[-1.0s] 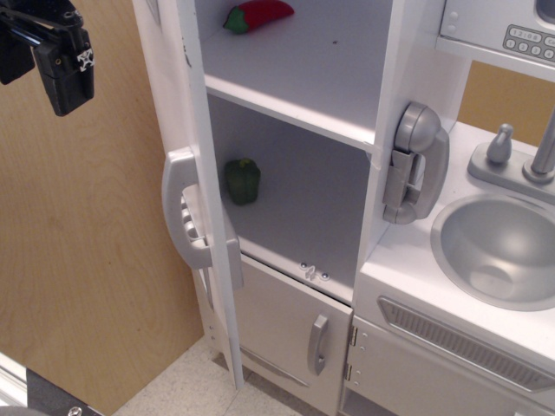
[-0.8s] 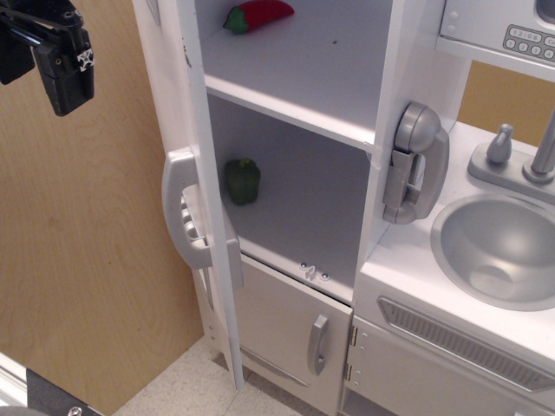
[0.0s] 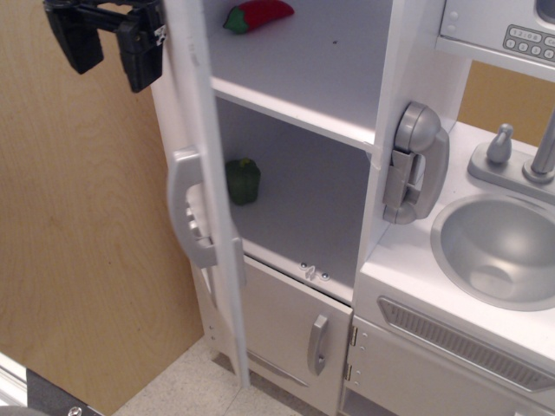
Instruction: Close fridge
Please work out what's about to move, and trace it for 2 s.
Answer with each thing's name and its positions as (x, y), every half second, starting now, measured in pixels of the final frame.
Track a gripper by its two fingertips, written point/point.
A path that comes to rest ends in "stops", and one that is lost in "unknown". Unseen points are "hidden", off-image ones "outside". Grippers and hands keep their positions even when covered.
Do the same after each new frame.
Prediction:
white fridge door: (198, 163) (236, 151) (269, 139) (272, 135) (272, 135)
black robot gripper: (83, 72)/(137, 90) (126, 57)/(185, 73) (168, 46)/(229, 61) (164, 49)/(225, 64) (113, 75)/(173, 96)

